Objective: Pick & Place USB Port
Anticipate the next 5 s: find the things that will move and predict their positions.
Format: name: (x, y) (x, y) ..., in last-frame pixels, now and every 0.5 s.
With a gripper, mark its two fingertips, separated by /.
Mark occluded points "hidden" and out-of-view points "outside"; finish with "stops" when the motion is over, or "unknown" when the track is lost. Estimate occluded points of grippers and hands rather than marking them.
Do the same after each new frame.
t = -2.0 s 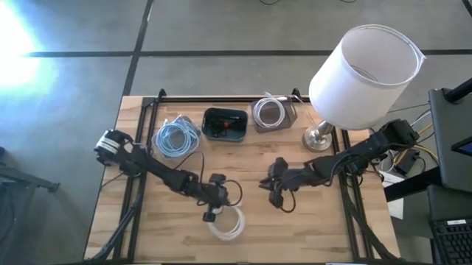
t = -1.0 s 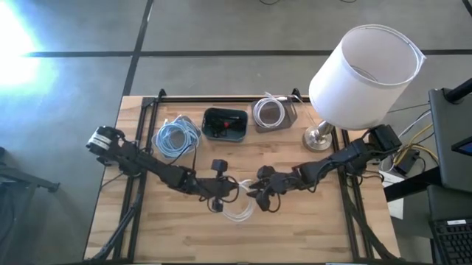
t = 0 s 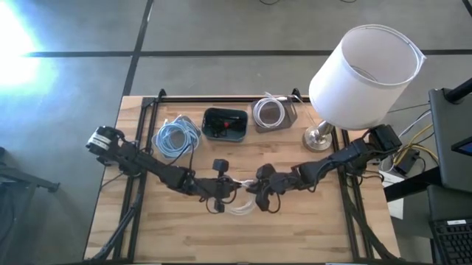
coiled white USB cable: (239, 197) (249, 166) (259, 138) (266, 122) (269, 117) (269, 115) (270, 113) (269, 113) (267, 113) (266, 114) (267, 117)
robot's left gripper: (242, 184)/(242, 185) (240, 170)/(242, 176) (240, 171)/(241, 177) (240, 170)/(241, 177) (239, 169)/(241, 175) (240, 166)/(241, 173) stops
robot's right gripper: (246, 189)/(246, 188) (253, 165)/(254, 165) (268, 137)/(269, 136) (277, 125)/(277, 125) (279, 120)/(280, 119) (280, 118)/(281, 118) (281, 117)/(282, 117) (275, 120)/(276, 120) (271, 117)/(271, 117) (266, 120)/(268, 119) (263, 120)/(269, 119)

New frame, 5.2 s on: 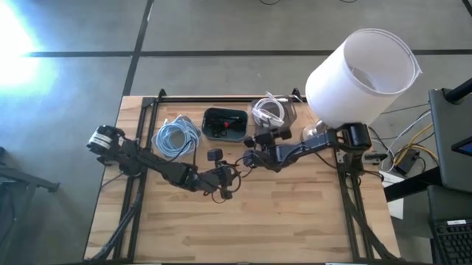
coiled white USB cable: (268, 119) (271, 130) (270, 138) (270, 138) (269, 138) (268, 138) (267, 139) (267, 141) (268, 143) stops
robot's left gripper: (239, 165)/(241, 171) (241, 164)/(242, 171) (245, 167)/(246, 174) (257, 142)/(259, 147) (261, 131)/(264, 135) (257, 127)/(259, 130) (263, 142)/(263, 142) (262, 149)/(262, 156) (263, 152)/(263, 154) (266, 162)/(266, 164) (271, 152)/(271, 160)
robot's right gripper: (263, 121)/(268, 120) (255, 127)/(260, 126) (261, 146)/(265, 143) (285, 166)/(289, 162) (294, 178)/(298, 174) (294, 179)/(298, 175) stops

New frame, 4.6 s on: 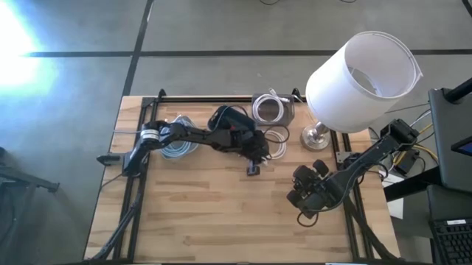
coiled white USB cable: (271, 145) (271, 145) (271, 144) (274, 138) (274, 114) (274, 101) (272, 105) stops
robot's left gripper: (266, 157)/(266, 160) (271, 151)/(271, 160) (269, 152)/(269, 160) (276, 150)/(276, 151) (282, 117)/(282, 118) (277, 104)/(278, 105) (276, 104)/(279, 109) (265, 112)/(268, 120) (218, 132)/(219, 142) (192, 134)/(193, 143) (188, 131)/(190, 139)
robot's right gripper: (293, 180)/(296, 176) (292, 181)/(295, 177) (292, 183)/(295, 179) (292, 184)/(295, 180) (291, 184)/(295, 180) (291, 184)/(295, 180) (292, 185)/(295, 181) (291, 179)/(293, 174) (293, 176)/(294, 172) (307, 165)/(307, 161) (306, 172)/(305, 168)

